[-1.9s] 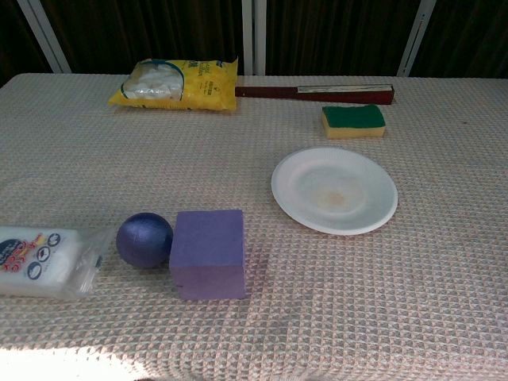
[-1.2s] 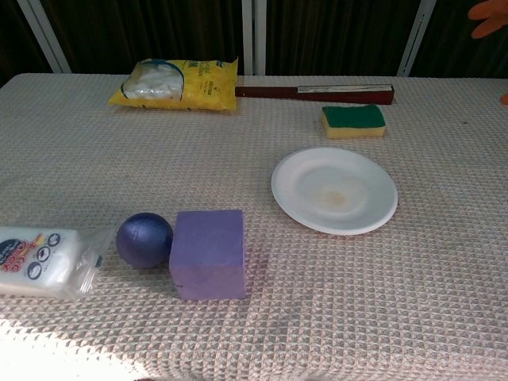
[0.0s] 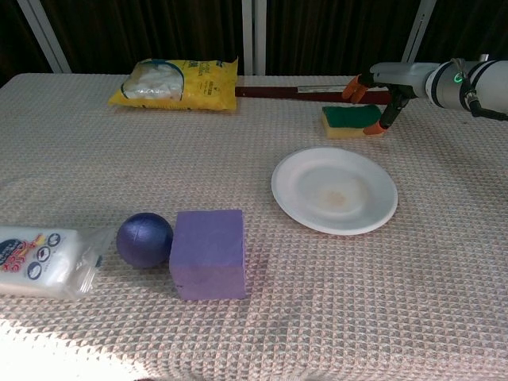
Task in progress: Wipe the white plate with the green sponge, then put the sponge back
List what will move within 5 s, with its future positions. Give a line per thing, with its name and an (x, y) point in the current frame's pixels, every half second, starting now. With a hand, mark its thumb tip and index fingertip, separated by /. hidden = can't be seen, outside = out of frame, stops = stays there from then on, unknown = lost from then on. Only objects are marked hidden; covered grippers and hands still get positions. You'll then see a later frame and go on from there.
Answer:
green and yellow sponge: (353, 121) (352, 121) (364, 94) (377, 124) (373, 165) (348, 181) (327, 159) (356, 186) (314, 165) (335, 177) (317, 173)
five-fingered robot hand: (364, 132)/(343, 96) (355, 131)/(337, 103) (368, 104)/(346, 84) (384, 130)/(354, 119) (382, 164)/(350, 159) (356, 177)/(327, 172) (334, 156)/(309, 153) (362, 183)/(336, 180) (318, 163)/(296, 161) (340, 174)/(318, 172) (321, 166)/(301, 166)

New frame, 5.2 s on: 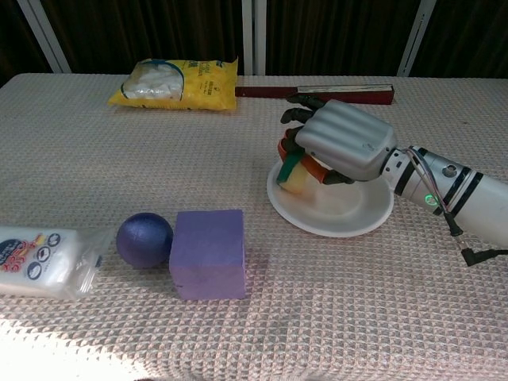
green and yellow sponge: (300, 167) (305, 171) (364, 177) (374, 177) (333, 170) (351, 174) (375, 188) (342, 164) (340, 114) (344, 110) (339, 133)
white plate: (330, 193) (330, 192) (375, 202) stops
five-fingered robot hand: (302, 158)/(283, 158) (310, 165)/(291, 164) (371, 168)/(349, 169) (381, 167)/(359, 168) (337, 161)/(317, 159) (355, 162)/(335, 162) (379, 178)/(357, 177) (345, 155)/(323, 151) (347, 102)/(328, 95) (347, 106)/(331, 71) (383, 113)/(364, 46)

